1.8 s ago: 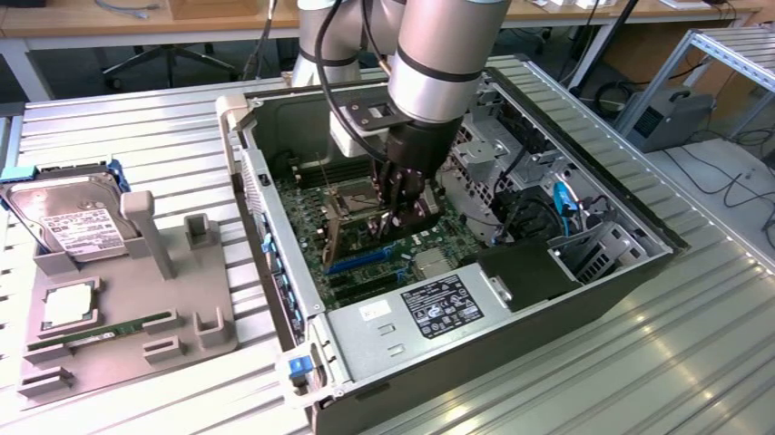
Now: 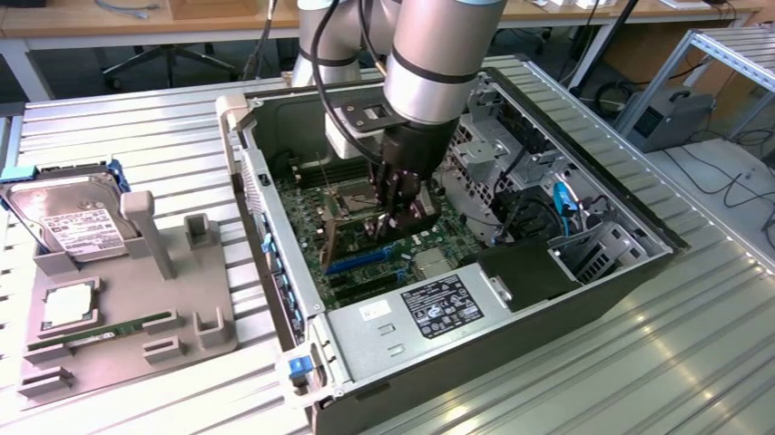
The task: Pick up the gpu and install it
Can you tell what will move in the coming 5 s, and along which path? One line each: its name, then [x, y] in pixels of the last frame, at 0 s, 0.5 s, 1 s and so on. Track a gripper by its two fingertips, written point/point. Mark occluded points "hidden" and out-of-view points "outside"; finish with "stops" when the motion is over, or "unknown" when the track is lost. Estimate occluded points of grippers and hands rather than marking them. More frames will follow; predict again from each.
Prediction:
graphics card with metal bracket: [379, 232] [378, 232] [377, 232] [374, 234] [371, 235] [368, 237] [364, 238] [363, 240] stops
gripper: [383, 220]/[389, 230] [382, 220]/[388, 231] [382, 221]/[388, 231] [381, 221]/[387, 231] [372, 223]/[378, 234] [367, 226]/[372, 236] [364, 228]/[369, 239] [362, 230]/[367, 241] [358, 233]/[362, 244] stops

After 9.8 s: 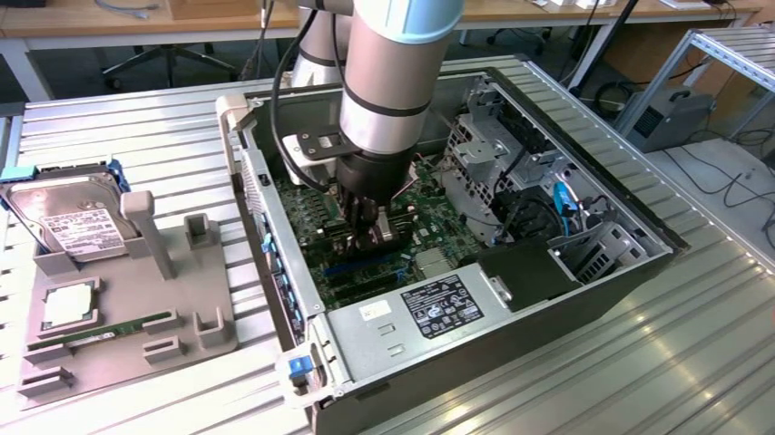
gripper: [354, 240]/[358, 251] [354, 241]/[358, 251] [354, 241]/[358, 252] [353, 242]/[358, 253] [353, 242]/[358, 253] [352, 240]/[359, 255] [352, 238]/[359, 253] [352, 228]/[359, 243] [351, 217]/[358, 232] [355, 219]/[358, 225] [368, 219]/[368, 219]

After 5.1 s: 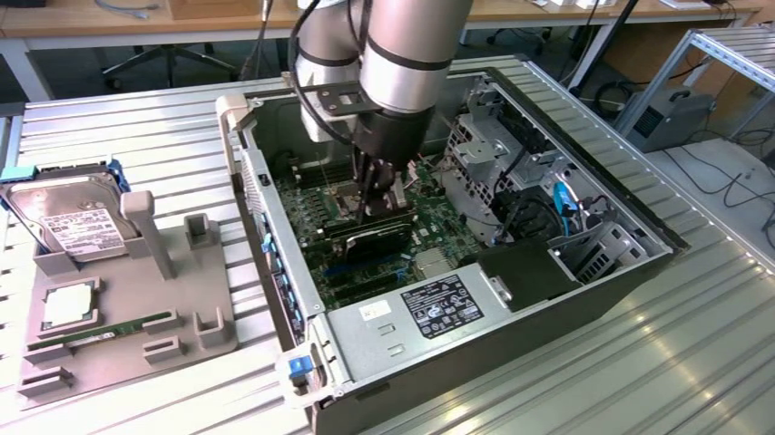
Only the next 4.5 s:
gripper: [371, 218]/[371, 218] [375, 217]/[375, 217] [375, 217]/[375, 217] [377, 224]/[378, 225] [370, 228]/[370, 228] [363, 227]/[363, 227] [357, 230]/[357, 230] stops

